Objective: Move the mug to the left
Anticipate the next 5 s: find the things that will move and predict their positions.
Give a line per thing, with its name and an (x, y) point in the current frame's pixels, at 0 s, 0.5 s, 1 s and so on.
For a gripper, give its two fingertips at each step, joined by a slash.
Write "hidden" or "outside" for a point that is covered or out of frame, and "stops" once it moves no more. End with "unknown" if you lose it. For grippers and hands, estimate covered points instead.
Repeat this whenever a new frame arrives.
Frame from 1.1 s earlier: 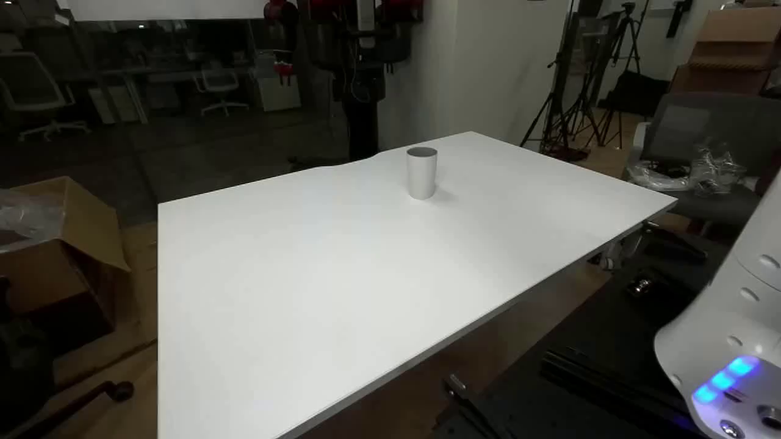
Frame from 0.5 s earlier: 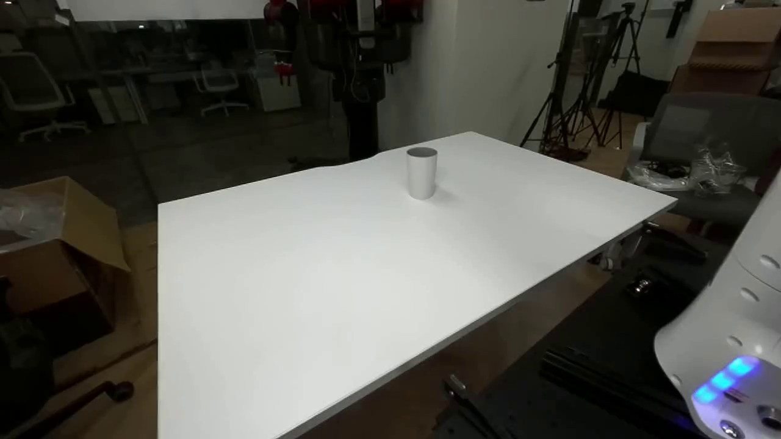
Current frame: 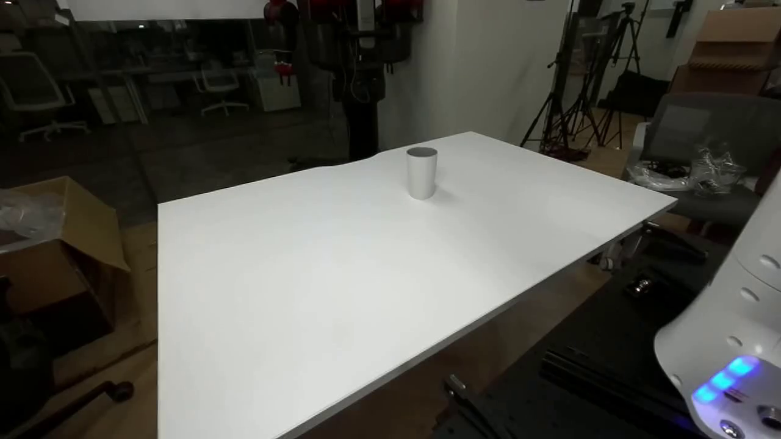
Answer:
gripper: (581, 14)/outside (523, 11)/outside (521, 42)/(475, 36) (514, 60)/(471, 56) (509, 80)/(476, 81) (498, 88)/(472, 94) (457, 103)/(436, 114) (434, 112)/(411, 118) (430, 122)/(407, 128) (435, 134)/(416, 141) (431, 141)/(412, 149)

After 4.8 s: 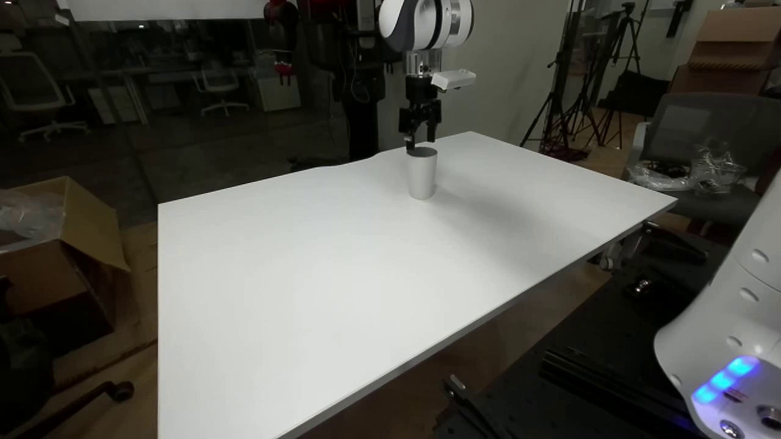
white mug: (422, 173) (422, 173) (422, 173) (422, 173) (422, 173) (422, 172) (420, 172) (402, 176) (376, 179) (362, 180) (356, 181)
gripper: (430, 141)/(412, 149) (425, 145)/(408, 155) (417, 151)/(401, 162) (419, 154)/(406, 163) (419, 162)/(413, 167) (417, 162)/(415, 163) (415, 162)/(414, 163) (398, 165)/(396, 166) (370, 169)/(368, 171) (355, 171)/(353, 173) (348, 171)/(346, 172)

